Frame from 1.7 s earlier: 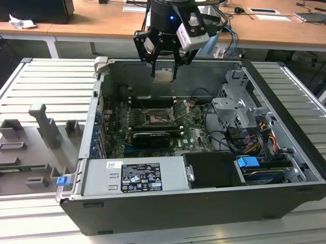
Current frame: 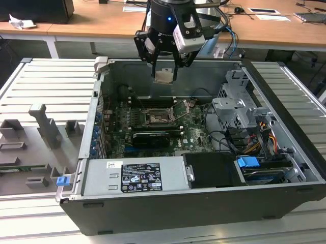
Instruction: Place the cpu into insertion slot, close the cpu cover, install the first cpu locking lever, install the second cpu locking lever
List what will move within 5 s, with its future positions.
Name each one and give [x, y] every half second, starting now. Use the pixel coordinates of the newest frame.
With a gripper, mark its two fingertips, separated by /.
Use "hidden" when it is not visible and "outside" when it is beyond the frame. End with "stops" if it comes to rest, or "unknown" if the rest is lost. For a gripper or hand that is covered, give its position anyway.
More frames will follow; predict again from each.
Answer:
silver square CPU: [164, 78] [164, 79] [164, 79] [164, 80] [164, 81] [165, 81] [165, 82] [165, 83] [165, 85] stops
gripper: [173, 81]/[155, 78] [173, 81]/[156, 78] [174, 83]/[157, 78] [174, 84]/[157, 80] [174, 85]/[157, 80] [174, 86]/[158, 80] [174, 87]/[159, 81] [174, 89]/[160, 81] [174, 91]/[161, 82] [174, 92]/[161, 84] [174, 94]/[162, 85]

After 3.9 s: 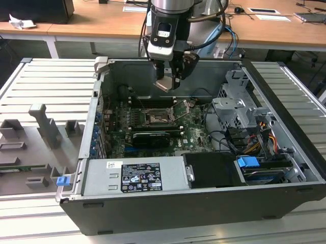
silver square CPU: [165, 84] [165, 85] [165, 86] [166, 87] [166, 88] [166, 89] [166, 90] [167, 91] [167, 92] stops
gripper: [174, 90]/[161, 82] [174, 92]/[161, 84] [174, 93]/[162, 84] [174, 95]/[163, 85] [173, 96]/[164, 86] [173, 97]/[164, 87] [173, 98]/[165, 87] [172, 99]/[166, 88] [172, 100]/[166, 89] stops

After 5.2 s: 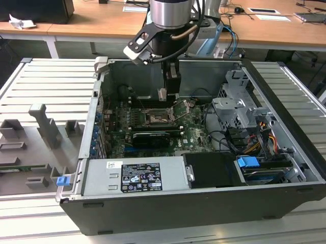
silver square CPU: [168, 95] [168, 95] [168, 96] [168, 97] [168, 97] [168, 98] [168, 99] [168, 100] [168, 101] stops
gripper: [171, 103]/[168, 91] [170, 104]/[169, 92] [170, 104]/[169, 93] [170, 104]/[169, 93] [170, 105]/[169, 93] [169, 105]/[170, 94] [168, 106]/[170, 95] [169, 108]/[169, 97] [169, 109]/[168, 98] stops

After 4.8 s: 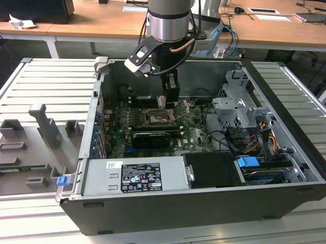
silver square CPU: [167, 102] [167, 104] [167, 107] [166, 108] [166, 109] [166, 110] stops
gripper: [170, 110]/[167, 99] [170, 112]/[167, 101] [169, 115]/[166, 104] [169, 116]/[166, 105] [169, 118]/[166, 106] [169, 119]/[166, 107] [169, 119]/[166, 108] [168, 120]/[166, 109] [167, 119]/[165, 108] stops

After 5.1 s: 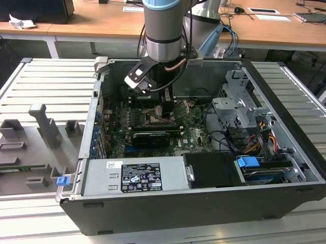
silver square CPU: [165, 112] [164, 111] [162, 111] [158, 113] [159, 113] [159, 114] stops
gripper: [166, 119]/[164, 108] [166, 118]/[164, 107] [164, 118]/[162, 107] [159, 119]/[158, 109] [159, 121]/[158, 110] [160, 122]/[159, 112] [159, 123]/[159, 113] stops

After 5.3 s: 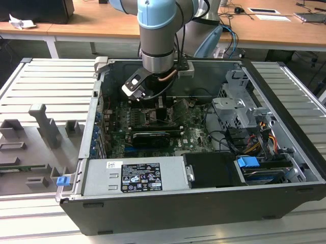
gripper: [161, 125]/[160, 113] [161, 123]/[160, 111] [161, 122]/[160, 110] [161, 122]/[160, 109] [161, 119]/[160, 113] [161, 115]/[161, 115] [161, 115]/[161, 115] [161, 113]/[161, 113] [161, 113]/[161, 113] [163, 112]/[163, 112] [163, 109]/[163, 109]

